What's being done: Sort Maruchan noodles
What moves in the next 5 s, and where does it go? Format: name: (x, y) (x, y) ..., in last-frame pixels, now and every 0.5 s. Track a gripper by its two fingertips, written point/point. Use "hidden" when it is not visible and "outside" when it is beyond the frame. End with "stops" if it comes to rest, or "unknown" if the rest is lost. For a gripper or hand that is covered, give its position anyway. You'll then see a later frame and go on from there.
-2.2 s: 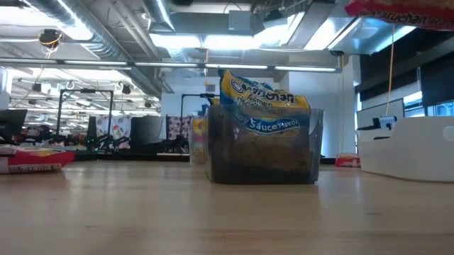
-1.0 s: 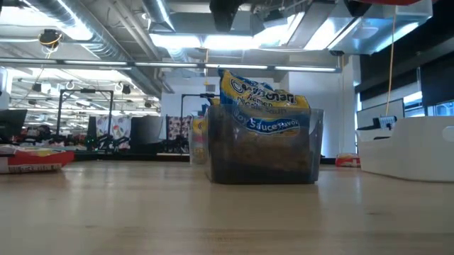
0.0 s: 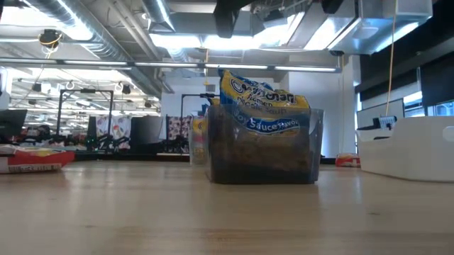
red Maruchan ramen packet: hidden (309, 0) (303, 0) (306, 0) (303, 0) (339, 28) (385, 64) (397, 102) (395, 101) (399, 106) (407, 124)
left gripper: outside (302, 0)/(294, 6) (302, 0)/(294, 8) (302, 0)/(294, 3) (302, 0)/(294, 3) (296, 4)/(290, 8) (290, 10)/(285, 14) (288, 12)/(283, 17) (288, 12)/(283, 18) (289, 11)/(283, 16) (291, 6)/(285, 13)
right gripper: outside outside outside outside outside outside (392, 72)/(389, 69) (396, 102)/(392, 100) (395, 101)/(391, 99) (399, 107)/(395, 104) (406, 127)/(401, 124)

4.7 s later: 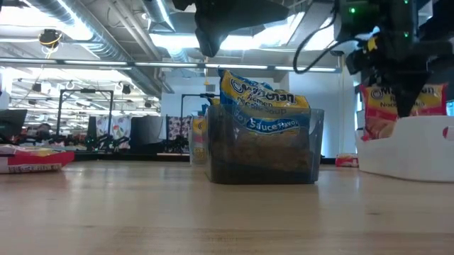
red Maruchan ramen packet: (404, 116) (409, 130) (394, 130) (385, 136) (383, 138) (374, 142) stops
white plastic basket: (419, 149) (419, 149) (414, 149) (408, 149) stops
left gripper: (289, 10)/(284, 16) (292, 4)/(286, 11) (293, 0)/(287, 6) (292, 0)/(285, 3) (292, 0)/(286, 0) (292, 0)/(285, 1) (289, 1)/(282, 6) (232, 34)/(228, 39) (140, 87)/(140, 89) (48, 141)/(52, 139) (39, 130)/(44, 128)
right gripper: (404, 118)/(399, 115) (407, 132)/(402, 130) (393, 132)/(389, 130) (380, 137)/(378, 134) (380, 140)/(376, 137) (375, 134)/(367, 131) (367, 100)/(360, 103) outside outside outside outside

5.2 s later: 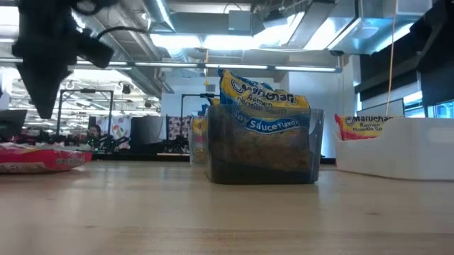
red Maruchan ramen packet: (35, 159) (37, 162) (53, 169) (109, 199) (124, 205) (129, 205) (179, 203) (240, 151) (260, 135) (331, 38) (373, 28)
left gripper: (44, 119)/(49, 118) (29, 148)/(36, 146) (57, 147)/(67, 145) (89, 151)/(109, 145) (61, 164)/(74, 154) (17, 178)/(21, 165) (0, 203)/(13, 186) (51, 232)/(94, 197) (16, 181)/(101, 176) outside outside
right gripper: outside outside (438, 84)/(453, 89) (434, 17)/(420, 123) (342, 39)/(362, 149) (230, 84)/(299, 171) (180, 106)/(260, 181) (156, 49)/(241, 135) (173, 66)/(238, 118) (331, 15)/(343, 23) (383, 27)/(384, 24)

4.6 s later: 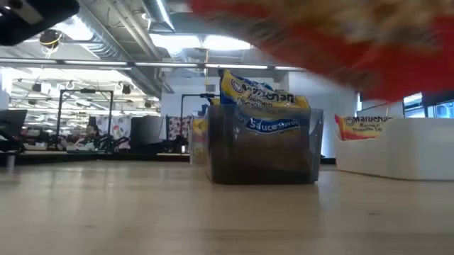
red Maruchan ramen packet: (348, 14) (380, 31) (397, 64) (394, 120) (388, 131) (382, 141) (375, 145) stops
translucent grey bin: (265, 145) (265, 145) (265, 145) (265, 145) (265, 145) (265, 145) (265, 145) (265, 145) (265, 145) (241, 145) (222, 145)
blue soy sauce ramen packet: (263, 125) (263, 125) (263, 125) (263, 125) (263, 125) (263, 125) (263, 125) (263, 125) (263, 125) (241, 126) (223, 126)
left gripper: outside outside (100, 9)/(107, 9) (147, 30)/(135, 32) (132, 13)/(123, 14) (120, 0)/(113, 0) (117, 0)/(110, 0) (112, 0)/(104, 0) (142, 48)/(139, 65) (137, 46)/(143, 81) (126, 42)/(133, 76)
right gripper: (369, 0)/(369, 0) (387, 34)/(388, 30) (398, 75)/(398, 70) (399, 129)/(394, 125) (395, 139)/(390, 135) (390, 146)/(384, 142) (382, 144)/(368, 140) (371, 127)/(359, 124) (338, 117)/(331, 114) (301, 135)/(298, 130) (283, 144)/(280, 139)

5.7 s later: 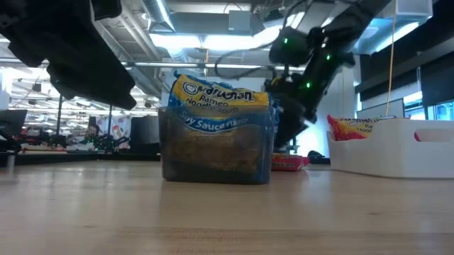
red Maruchan ramen packet: (285, 162) (302, 164) (333, 167) (369, 185) (376, 188) (376, 188) (376, 188) (378, 185) (390, 167) (394, 145) (387, 99)
left gripper: (134, 85)/(135, 106) (128, 80)/(131, 104) (117, 69)/(123, 101) (99, 23)/(124, 89) (230, 60)/(215, 74) (319, 70)/(277, 115) (292, 142)/(265, 152) (326, 203)/(307, 187) (360, 211)/(333, 195) (369, 207)/(340, 193) (318, 164)/(287, 172)
right gripper: (277, 147)/(273, 144) (307, 155)/(303, 153) (338, 157)/(332, 154) (432, 150)/(434, 138) outside outside outside (443, 86)/(434, 140) (389, 108)/(415, 166) (369, 111)/(397, 145) (394, 82)/(404, 96)

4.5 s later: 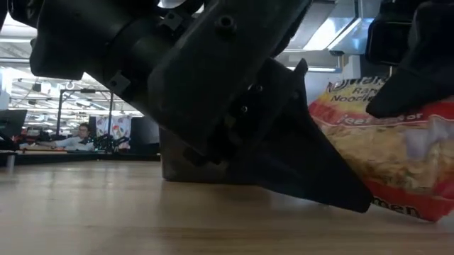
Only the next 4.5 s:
red Maruchan ramen packet: (394, 145) (387, 99) (393, 57) (396, 68) (395, 113) (396, 136) (395, 141) (390, 143) stops
left gripper: (369, 207)/(340, 193) (318, 164)/(287, 172) (205, 47)/(205, 92) (162, 14)/(176, 65) (166, 37)/(181, 74) (162, 30)/(181, 69) (153, 21)/(177, 63) (155, 38)/(172, 64) (163, 85)/(160, 70) (176, 93)/(172, 93)
right gripper: (369, 111)/(397, 145) (394, 82)/(404, 96) (397, 55)/(402, 61) (399, 72)/(400, 72) (401, 117)/(398, 113) (407, 141)/(401, 136) (402, 138)/(393, 135) (379, 119)/(367, 119) (348, 98)/(338, 101) (351, 136)/(338, 137)

